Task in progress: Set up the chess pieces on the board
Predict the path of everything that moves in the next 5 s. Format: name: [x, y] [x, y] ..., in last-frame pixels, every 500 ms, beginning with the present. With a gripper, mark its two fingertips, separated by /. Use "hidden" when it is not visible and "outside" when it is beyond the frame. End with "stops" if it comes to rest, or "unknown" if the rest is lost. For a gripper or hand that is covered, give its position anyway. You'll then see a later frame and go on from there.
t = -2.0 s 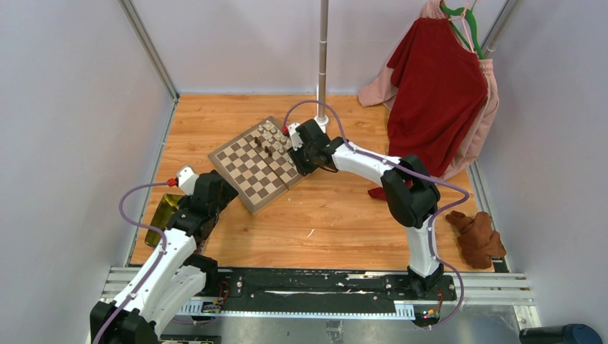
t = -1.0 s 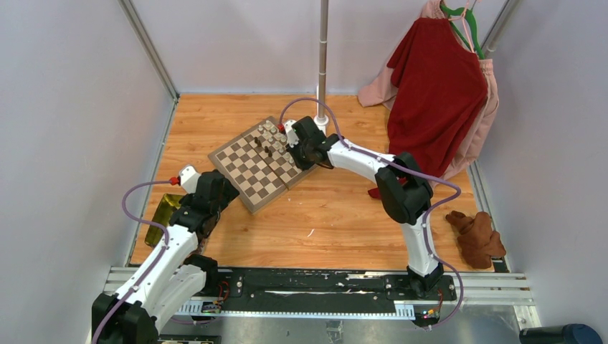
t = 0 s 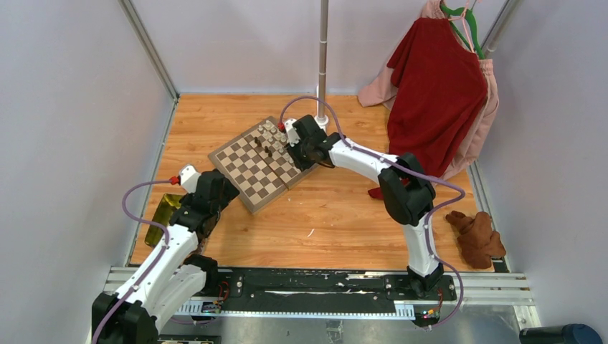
left gripper: [217, 171]/[238, 194] [220, 162]/[240, 186] [224, 148]/[241, 175] [225, 143]/[242, 171] [225, 142]/[241, 169] [225, 141]/[242, 169] [225, 141]/[242, 168] [225, 141]/[242, 168] [224, 142]/[241, 169] [219, 145]/[238, 172] [212, 150]/[234, 175]
right gripper: [288, 150]/[301, 169] [275, 145]/[291, 164] [261, 142]/[276, 159] [256, 140]/[271, 160] [255, 140]/[271, 160] [255, 140]/[271, 160] [258, 142]/[271, 159] [263, 148]/[273, 157] [267, 150]/[274, 159] [269, 164]/[278, 174] [261, 180]/[270, 189]

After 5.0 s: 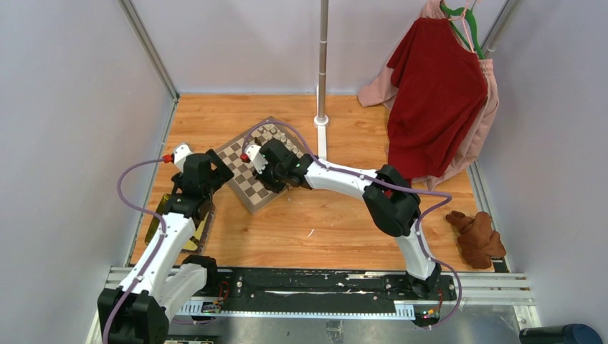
left gripper: [211, 150]/[234, 175] [209, 153]/[232, 177] [208, 155]/[231, 180] [208, 156]/[231, 181] [208, 157]/[231, 182] [212, 152]/[234, 177] [229, 130]/[246, 155] [248, 112]/[260, 138] [250, 122]/[261, 138] [252, 133]/[262, 138] [254, 142]/[263, 139]
right gripper: [260, 181]/[270, 190] [257, 184]/[266, 193] [257, 186]/[267, 195] [257, 187]/[267, 196] [254, 185]/[268, 197] [257, 169]/[273, 187] [282, 135]/[295, 160] [292, 139]/[304, 162] [293, 137]/[305, 161] stops

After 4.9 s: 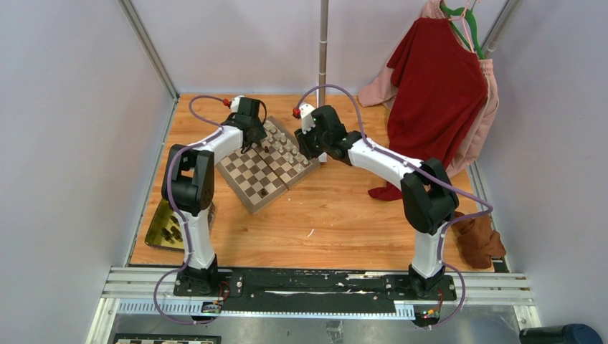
left gripper: [254, 142]/[263, 139] [253, 143]/[262, 139] [255, 142]/[259, 140] [254, 141]/[259, 140] [250, 142]/[255, 140] [233, 151]/[238, 149] [227, 155]/[231, 153] [224, 156]/[232, 154] [227, 155]/[238, 149] [238, 152]/[250, 141] [254, 147]/[266, 141]
right gripper: [296, 135]/[308, 159] [298, 133]/[309, 158] [298, 133]/[309, 158] [299, 133]/[310, 158] [299, 133]/[310, 158] [298, 131]/[308, 156] [296, 130]/[306, 155] [295, 129]/[306, 155] [296, 130]/[307, 156] [298, 131]/[308, 156] [305, 126]/[314, 152]

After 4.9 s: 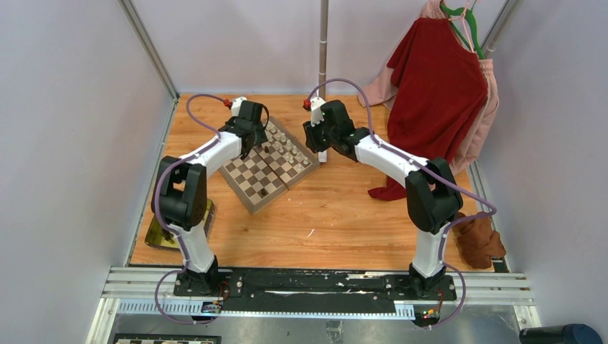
left gripper: [253, 148]/[264, 142] [257, 145]/[270, 138] [257, 145]/[268, 140] [257, 146]/[266, 142] [257, 146]/[263, 143] [257, 146]/[263, 144] [255, 148]/[260, 145] [247, 152]/[253, 149] [237, 161]/[243, 158] [230, 163]/[236, 161] [228, 162]/[234, 159]
right gripper: [304, 126]/[313, 152] [308, 125]/[316, 151] [309, 124]/[317, 151] [309, 125]/[318, 152] [310, 126]/[318, 153] [310, 127]/[318, 155] [309, 128]/[318, 156] [312, 127]/[321, 154] [315, 123]/[324, 151] [318, 121]/[327, 150] [320, 120]/[329, 149]

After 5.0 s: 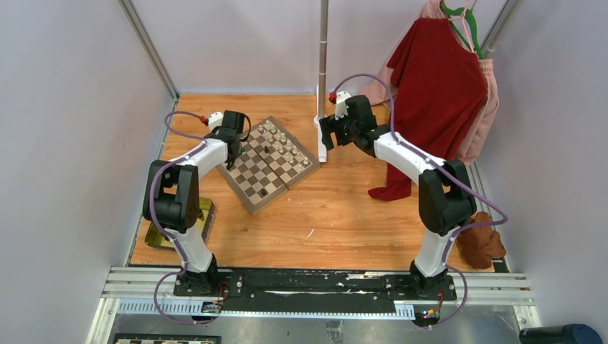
left gripper: [228, 163]/[234, 160] [230, 160]/[236, 157] [230, 159]/[236, 156] [229, 159]/[236, 155] [229, 159]/[237, 155] [224, 160]/[239, 145] [239, 157]/[255, 148] [257, 155]/[273, 152] [260, 154]/[275, 151] [261, 152]/[275, 149] [263, 151]/[271, 148]

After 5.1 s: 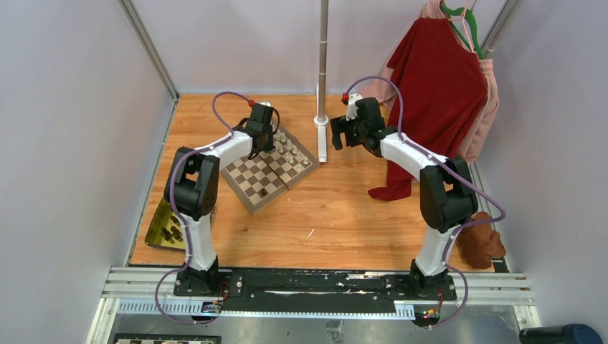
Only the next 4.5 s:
left gripper: [263, 151]/[270, 148] [261, 153]/[266, 150] [248, 161]/[254, 159] [238, 170]/[244, 168] [234, 172]/[239, 169] stops

